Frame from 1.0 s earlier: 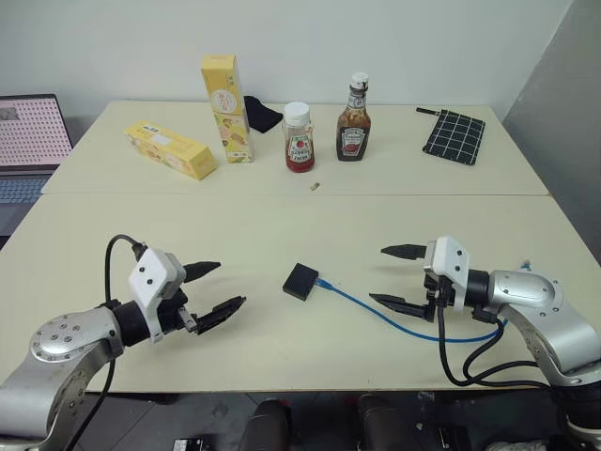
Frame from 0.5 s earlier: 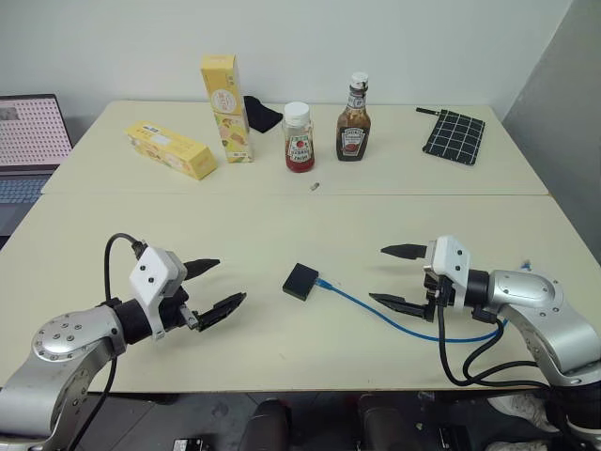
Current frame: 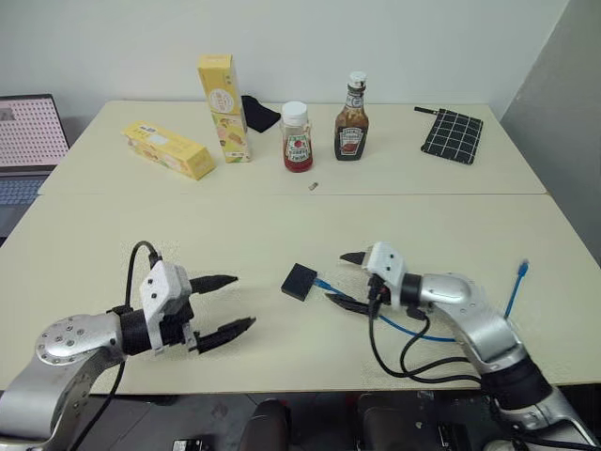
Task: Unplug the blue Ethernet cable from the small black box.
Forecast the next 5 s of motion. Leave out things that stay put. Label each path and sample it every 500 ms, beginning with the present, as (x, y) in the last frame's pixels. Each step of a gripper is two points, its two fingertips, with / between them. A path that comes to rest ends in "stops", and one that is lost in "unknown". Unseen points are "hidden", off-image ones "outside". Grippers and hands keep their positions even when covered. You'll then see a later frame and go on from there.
small black box: (300, 282) (300, 274) (298, 265) (285, 256) (275, 264) (272, 269) (277, 273) (292, 281) stops
blue Ethernet cable: (434, 321) (432, 313) (430, 303) (421, 285) (414, 282) (412, 281) (417, 282) (427, 291) stops
left gripper: (238, 278)/(255, 319) (245, 279)/(258, 321) (249, 272)/(263, 309) (258, 255)/(273, 282) (265, 256)/(276, 276) (269, 264)/(274, 275) (274, 268)/(278, 277) (288, 275)/(290, 286) stops
right gripper: (339, 256)/(325, 294) (329, 257)/(319, 284) (322, 252)/(317, 268) (305, 241)/(305, 252) (294, 245)/(296, 256) (293, 252)/(295, 266) (308, 265)/(311, 292) (322, 258)/(318, 288) (312, 257)/(307, 282) (312, 262)/(307, 282) (313, 270)/(309, 280)

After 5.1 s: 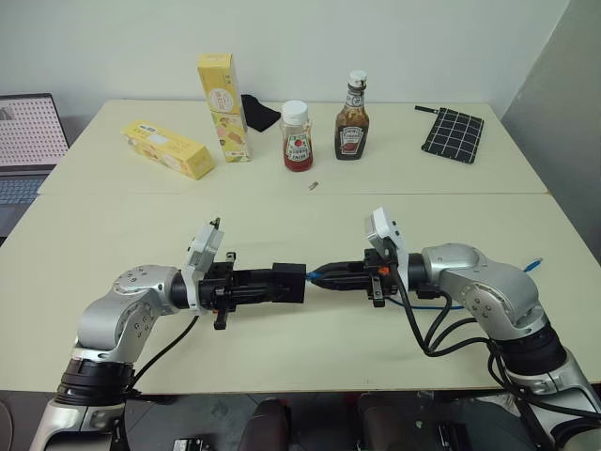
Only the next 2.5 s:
small black box: (288, 283) (285, 291) (264, 282) (248, 260) (214, 230) (196, 232)
blue Ethernet cable: (427, 292) (430, 303) (455, 284) (475, 284) stops
left gripper: (285, 277)/(287, 288) (284, 286)/(285, 296) (261, 276)/(265, 287) (244, 256)/(251, 266) (208, 228)/(220, 235) (189, 229)/(209, 235)
right gripper: (313, 272)/(310, 280) (321, 283)/(322, 288) (370, 227)/(370, 232) (370, 224)/(365, 238) (322, 231)/(312, 260) (304, 234)/(294, 267)

